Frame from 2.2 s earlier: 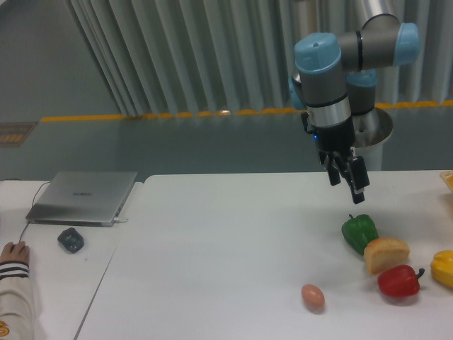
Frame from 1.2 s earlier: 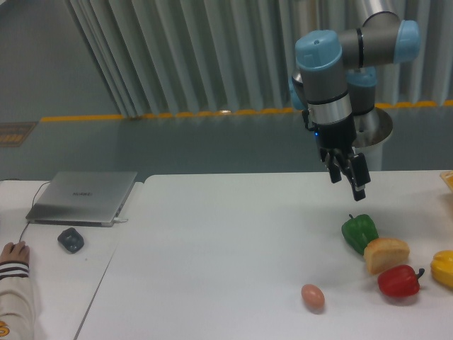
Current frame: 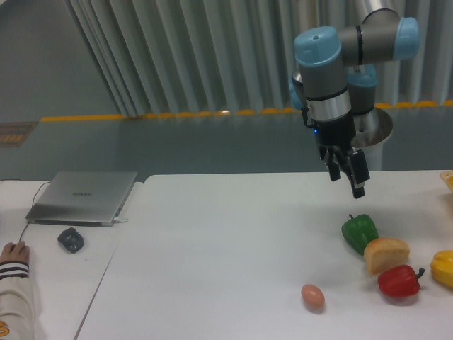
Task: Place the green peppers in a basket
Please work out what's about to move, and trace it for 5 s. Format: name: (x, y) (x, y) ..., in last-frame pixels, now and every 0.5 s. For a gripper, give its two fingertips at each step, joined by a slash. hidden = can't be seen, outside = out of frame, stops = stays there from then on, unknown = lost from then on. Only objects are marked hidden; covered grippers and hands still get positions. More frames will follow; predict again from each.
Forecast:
gripper: (359, 196)/(337, 180) (359, 196)/(337, 180) (359, 195)/(337, 179) (359, 194)/(338, 179) (359, 193)/(338, 178) (359, 191)/(337, 176) (360, 189)/(338, 175) (361, 189)/(339, 175) (369, 188)/(345, 174) (377, 187)/(351, 173) (378, 188)/(352, 174)

